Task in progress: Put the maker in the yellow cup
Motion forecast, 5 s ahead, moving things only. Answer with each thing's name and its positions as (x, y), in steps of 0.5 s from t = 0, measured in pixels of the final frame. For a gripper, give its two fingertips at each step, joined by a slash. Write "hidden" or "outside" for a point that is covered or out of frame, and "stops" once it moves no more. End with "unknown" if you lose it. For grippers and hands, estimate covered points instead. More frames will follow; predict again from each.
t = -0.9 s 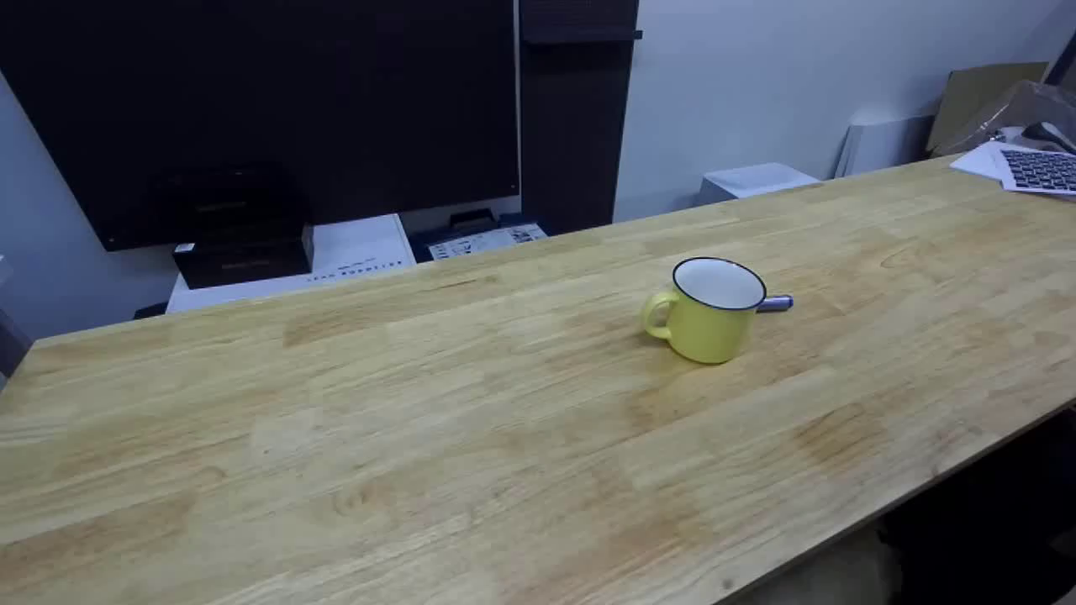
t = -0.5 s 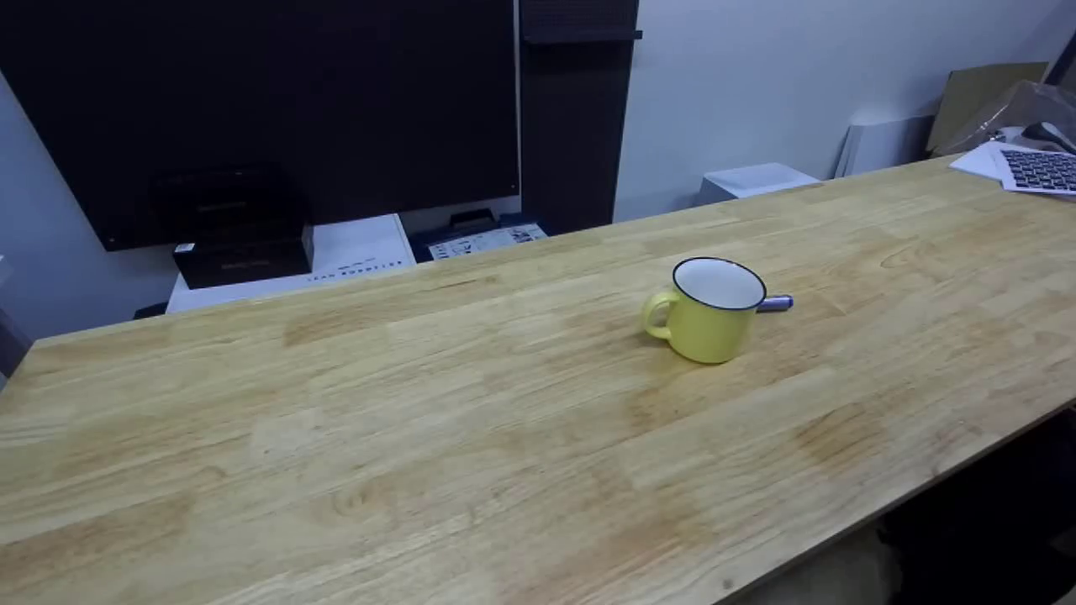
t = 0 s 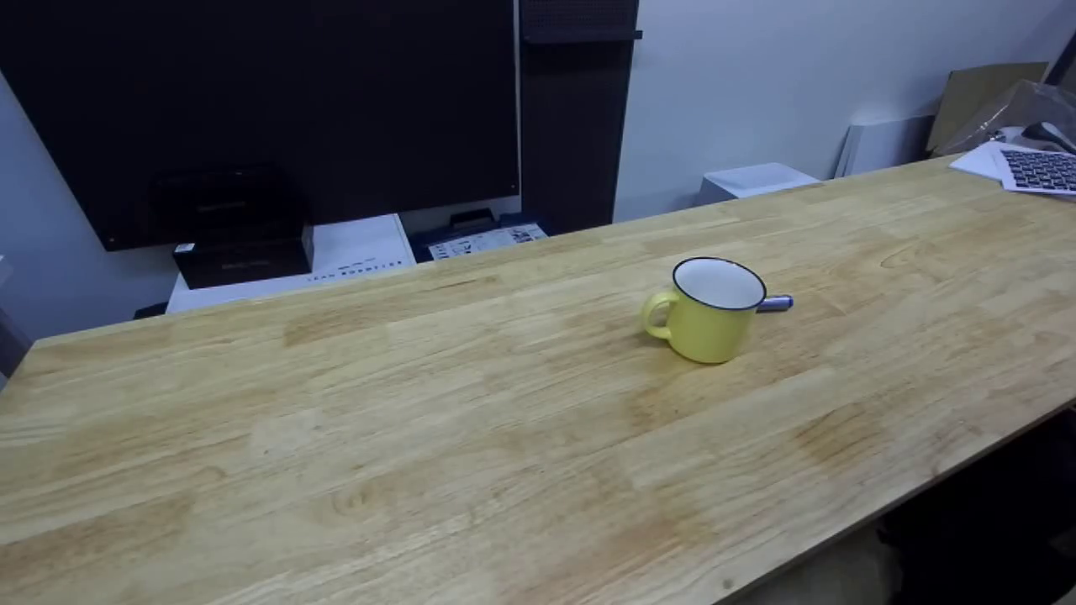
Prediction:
blue and grey marker: (740, 308) (740, 308) (740, 308) (740, 308) (740, 308) (740, 308) (740, 308) (740, 308) (741, 309) (759, 278) (783, 235)
gripper: outside (1061, 20)/(1051, 54) (928, 124)/(947, 154) (908, 140)/(930, 173) (873, 217)/(897, 254) (856, 193)/(870, 235) (810, 246)/(814, 292) (774, 290)/(787, 332) (751, 291)/(773, 326) (745, 293)/(756, 308) (756, 272)/(762, 281)

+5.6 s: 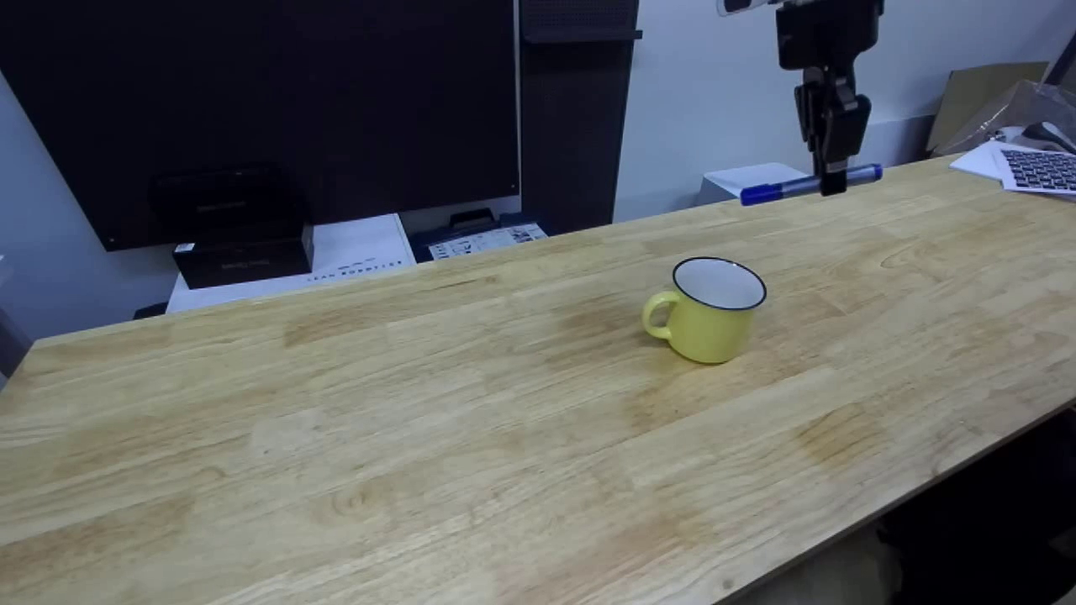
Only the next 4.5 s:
blue and grey marker: (812, 183) (866, 153) (874, 207) (816, 237) (770, 245) (752, 210) (753, 187) (759, 181) (763, 224) (746, 251)
yellow enamel mug: (711, 311) (711, 311) (711, 311) (686, 305) (664, 298) (662, 292) (670, 291) stops
gripper: (824, 186)/(830, 192) (882, 152)/(890, 155) (892, 205)/(899, 209) (839, 259)/(843, 266) (781, 245)/(785, 252) (766, 209)/(769, 216) (771, 169)/(773, 175) (776, 173)/(778, 180) (779, 223)/(781, 230) (764, 255)/(766, 262)

